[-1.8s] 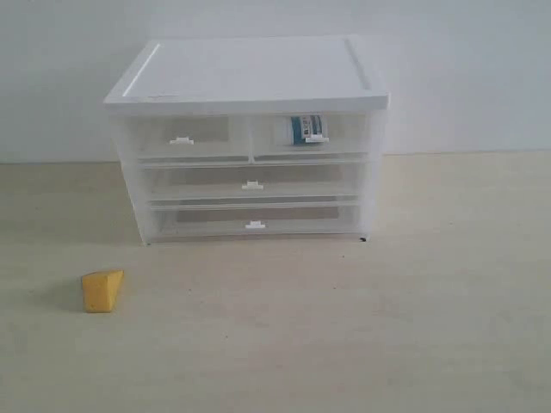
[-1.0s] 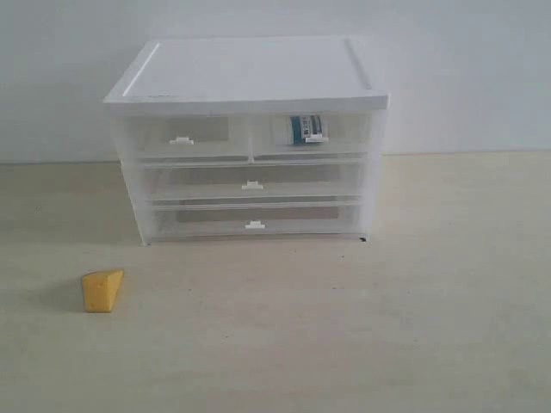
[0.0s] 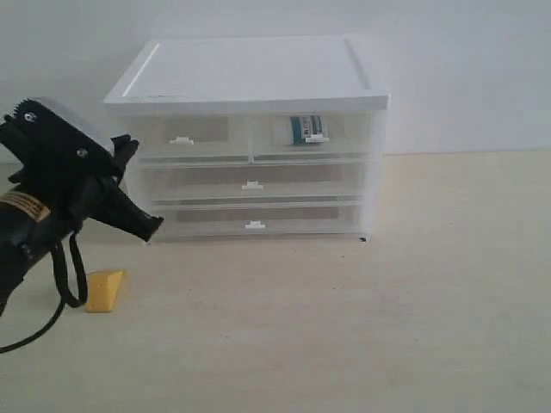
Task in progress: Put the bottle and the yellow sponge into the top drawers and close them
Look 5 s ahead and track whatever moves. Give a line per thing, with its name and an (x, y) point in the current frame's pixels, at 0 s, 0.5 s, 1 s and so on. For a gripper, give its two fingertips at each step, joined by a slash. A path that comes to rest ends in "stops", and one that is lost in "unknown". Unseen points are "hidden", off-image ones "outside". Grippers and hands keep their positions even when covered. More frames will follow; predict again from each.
robot's left gripper: (130, 142)/(133, 144) (164, 142)/(178, 177) (135, 148)/(155, 157) (122, 146)/(194, 159) (139, 145)/(212, 156) (145, 141)/(213, 148) (145, 132)/(202, 136) (141, 125)/(198, 128) (169, 125)/(178, 126) (172, 151)/(176, 151) (148, 126)/(205, 131)

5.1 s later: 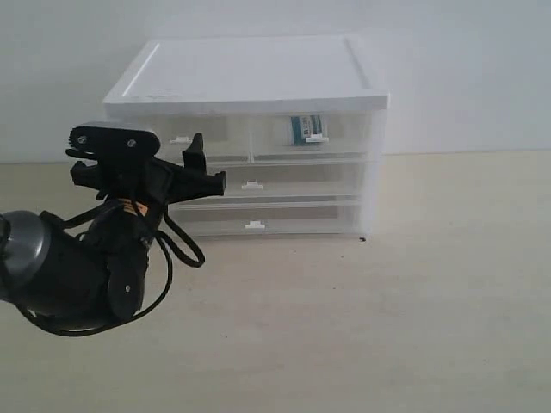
small clear plastic drawer: (184, 134) (184, 134) (184, 134) (173, 147) (169, 162) (160, 172) (158, 175) stops
robot's left gripper: (145, 132)/(201, 137) (155, 131)/(205, 135) (167, 132)/(191, 134) (159, 147)/(185, 150) (153, 183)/(182, 185) (143, 194)/(173, 195) (136, 209)/(215, 223) (138, 214)/(212, 252) (234, 336)/(236, 343) outside (50, 280)/(118, 308)

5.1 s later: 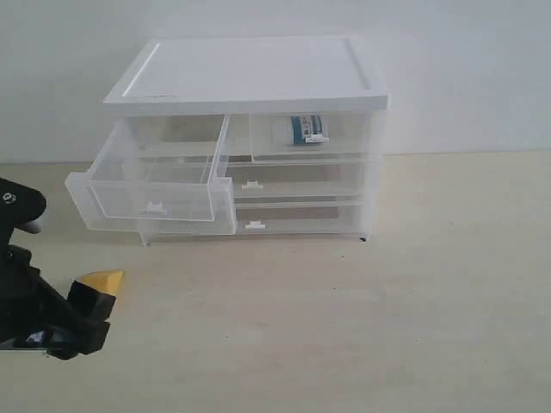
robot's left gripper: (37, 278)/(106, 305) (7, 283)/(82, 295) (40, 271)/(111, 288) (48, 256)/(119, 268) (122, 267)/(183, 293) (32, 260)/(104, 274) (55, 278)/(122, 286) (66, 273)/(128, 278) (78, 269)/(135, 272) (87, 282)/(133, 286) (78, 289)/(107, 293)

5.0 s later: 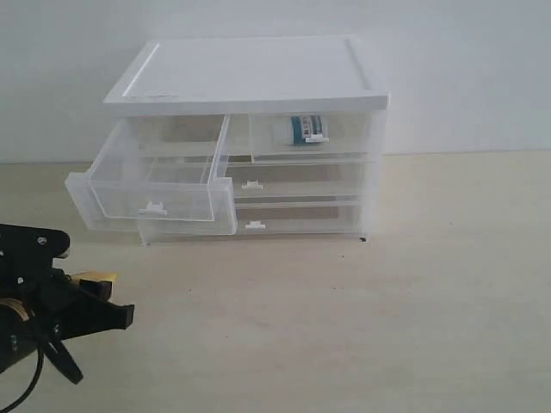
yellow sponge wedge: (90, 290) (121, 295) (178, 226) (183, 112) (146, 92) (149, 115) (159, 129) (163, 147) (168, 176) stops
robot's left gripper: (78, 286)/(107, 290) (108, 292)/(135, 309) (177, 218)/(200, 255) (169, 77)/(188, 121) (126, 64)/(143, 100) (145, 101)/(159, 132) (150, 110)/(172, 131) (153, 119)/(179, 140) (138, 95)/(184, 128) (73, 64)/(78, 67) (59, 163)/(61, 167)

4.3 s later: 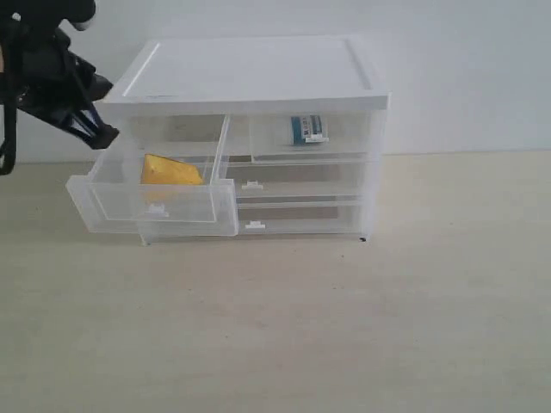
yellow sponge wedge: (168, 176) (168, 176) (168, 176) (168, 176) (168, 176) (168, 176) (168, 176) (171, 174) (174, 166) (181, 156) (186, 145)
small clear plastic drawer: (158, 177) (158, 177) (158, 177) (158, 177) (158, 177) (158, 177) (158, 177) (160, 175) (166, 167) (174, 158) (179, 149)
robot's left gripper: (87, 75)/(98, 85) (76, 106)/(80, 110) (80, 206)/(81, 210) (136, 95)/(138, 100) (106, 196)/(105, 200) (87, 186)/(80, 200) (122, 156)/(103, 197) (136, 178)/(123, 208) (139, 180)/(137, 185) (157, 165)/(156, 170) (164, 146)/(164, 151)

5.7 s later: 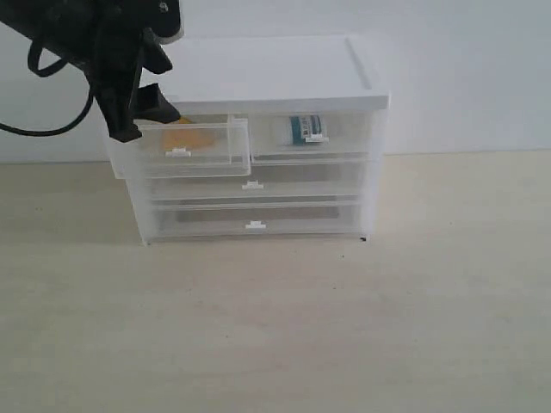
robot's left gripper: (165, 67)/(171, 115) (156, 148)/(157, 151) (183, 121)/(184, 124) (181, 118)/(182, 121) (65, 72)/(69, 74) outside outside outside outside outside outside

